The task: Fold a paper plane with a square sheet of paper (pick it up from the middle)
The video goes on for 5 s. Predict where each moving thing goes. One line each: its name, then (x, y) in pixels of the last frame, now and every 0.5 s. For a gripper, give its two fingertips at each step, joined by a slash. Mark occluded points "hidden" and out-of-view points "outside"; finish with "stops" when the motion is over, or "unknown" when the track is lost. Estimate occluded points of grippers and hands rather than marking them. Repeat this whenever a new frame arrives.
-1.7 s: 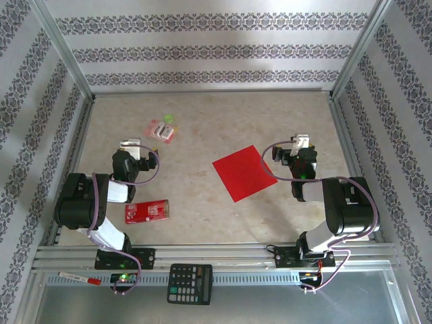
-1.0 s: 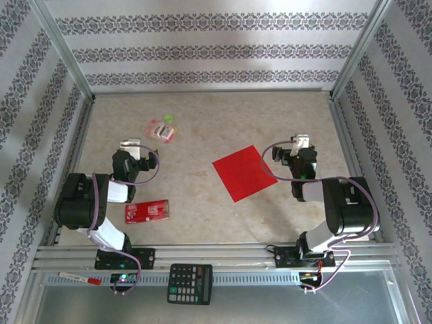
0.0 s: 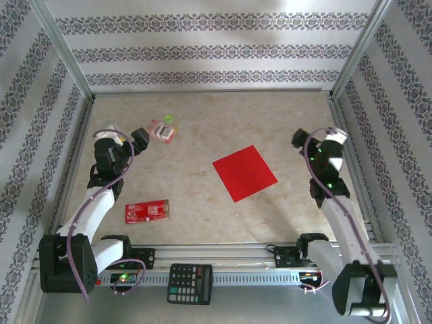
red square paper sheet: (245, 173) (245, 173) (237, 174) (217, 176) stops
robot's left gripper: (124, 139)/(143, 130) (161, 152)/(180, 147) (153, 156)/(174, 150) (149, 162)/(171, 155) (193, 168)/(214, 177) (201, 170)/(219, 183) (204, 171)/(221, 184) (203, 172)/(220, 185) (204, 172)/(219, 184) (205, 173)/(218, 183) (204, 169)/(222, 182)
robot's right gripper: (301, 131)/(320, 142) (242, 166)/(259, 166) (230, 172)/(244, 169) (206, 176)/(219, 170) (270, 144)/(290, 149) (272, 150)/(291, 156) stops

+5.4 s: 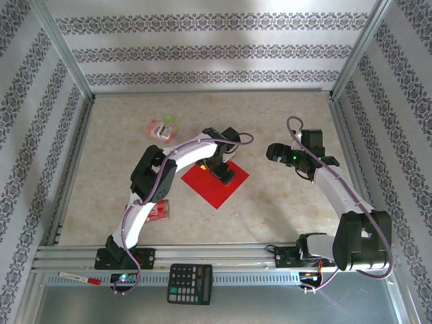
red square paper sheet: (215, 178) (215, 178) (222, 176) (231, 173) (227, 178) (223, 183) (221, 184) (220, 182) (217, 182) stops
robot's left gripper: (206, 170)/(224, 183) (207, 171)/(223, 183) (214, 177)/(222, 182) (231, 167)/(234, 167) (222, 177)/(226, 176) (216, 184)/(220, 183) (216, 184)/(222, 182) (211, 182)/(224, 180) (205, 179)/(220, 179) (205, 179)/(213, 179) (207, 181)/(211, 181)
robot's right gripper: (270, 152)/(288, 157) (270, 152)/(288, 157) (270, 151)/(288, 157) (268, 147)/(286, 152) (241, 167)/(255, 169) (231, 175)/(237, 177) (228, 175)/(233, 176) (226, 172)/(229, 173) (225, 172)/(228, 173) (225, 170)/(229, 172) (234, 163)/(239, 164)

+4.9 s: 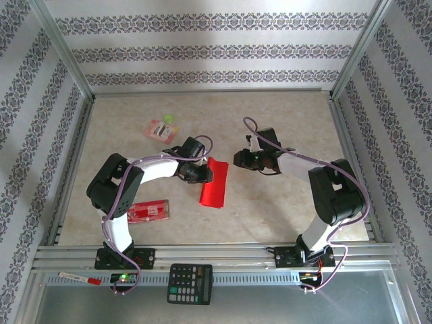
robot's right gripper: (234, 162)/(238, 163) (232, 168)/(236, 169) (225, 170)/(231, 171) stops

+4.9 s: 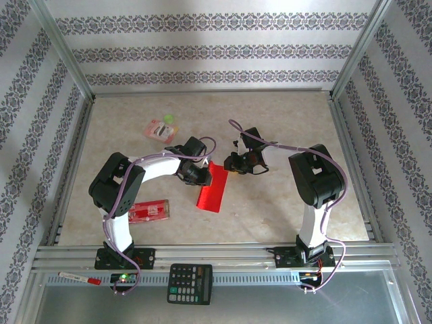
robot's right gripper: (225, 169)/(229, 170) (224, 169)/(229, 170) (224, 169)/(228, 170) (224, 169)/(228, 170) (224, 169)/(228, 170) (224, 169)/(228, 170) (224, 164)/(228, 166) (226, 167)/(230, 168) (234, 163)/(237, 164) stops

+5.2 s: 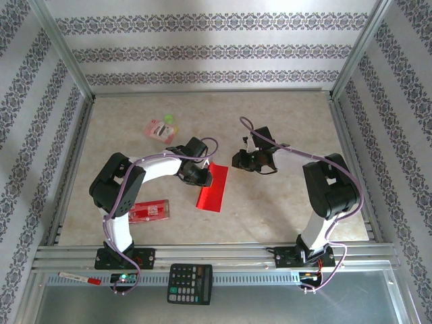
robot's left gripper: (204, 185)/(208, 185) (204, 185)/(208, 185) (204, 185)/(208, 185) (204, 184)/(208, 185) (196, 182)/(207, 184) (206, 181)/(210, 181) (203, 186)/(205, 186) (202, 187)/(206, 187) (195, 179)/(202, 178) (197, 186)/(203, 185) (197, 187)/(202, 186)
robot's right gripper: (233, 165)/(236, 166) (223, 178)/(226, 179) (216, 185)/(218, 186) (216, 186)/(219, 187) (217, 186)/(219, 187) (217, 186)/(219, 187) (217, 187)/(219, 187) (217, 186)/(219, 187) (216, 185)/(218, 186) (218, 183)/(221, 184) (222, 179)/(225, 180)

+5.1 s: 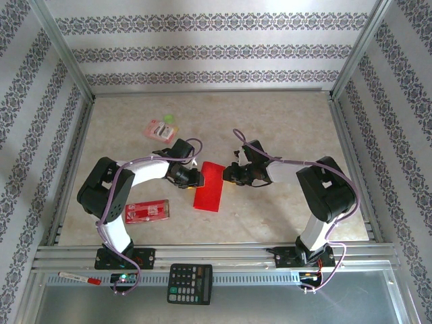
robot's left gripper: (197, 187)/(202, 186) (197, 187)/(203, 187) (197, 187)/(203, 186) (197, 187)/(203, 186) (197, 187)/(204, 186) (197, 187)/(204, 186) (197, 187)/(203, 186) (197, 187)/(203, 186) (197, 186)/(204, 186) (197, 184)/(207, 184) (207, 181)/(210, 181)

